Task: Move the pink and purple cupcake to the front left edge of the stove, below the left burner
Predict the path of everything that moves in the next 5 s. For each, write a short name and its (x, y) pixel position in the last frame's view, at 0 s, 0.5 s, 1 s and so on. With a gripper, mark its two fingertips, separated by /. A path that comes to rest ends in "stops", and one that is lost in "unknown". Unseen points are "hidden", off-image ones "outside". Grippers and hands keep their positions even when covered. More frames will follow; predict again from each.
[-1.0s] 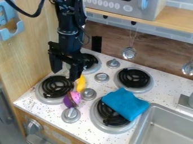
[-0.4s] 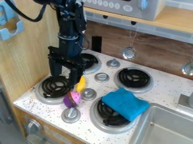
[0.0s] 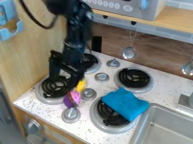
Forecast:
pink and purple cupcake: (72, 100) (72, 100) (72, 100) (72, 100) (72, 100) (71, 99) (70, 100) (68, 98) (64, 98) (58, 99) (52, 103)
black robot gripper: (54, 80)/(70, 89) (58, 83)/(72, 93) (63, 87)/(74, 97) (64, 90)/(74, 100) (65, 92)/(75, 103) (64, 93)/(74, 104) (63, 93)/(73, 105) (60, 93)/(69, 104) (55, 94)/(65, 104) (49, 96)/(59, 105) (42, 102)/(52, 111)

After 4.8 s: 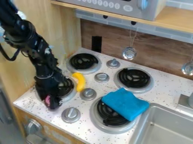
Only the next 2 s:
pink and purple cupcake: (53, 101) (51, 107) (51, 106) (47, 109) (45, 110)
black robot gripper: (43, 100)/(53, 109) (41, 105)/(51, 114) (40, 106)/(52, 115) (34, 101)/(46, 110) (30, 98)/(42, 108)

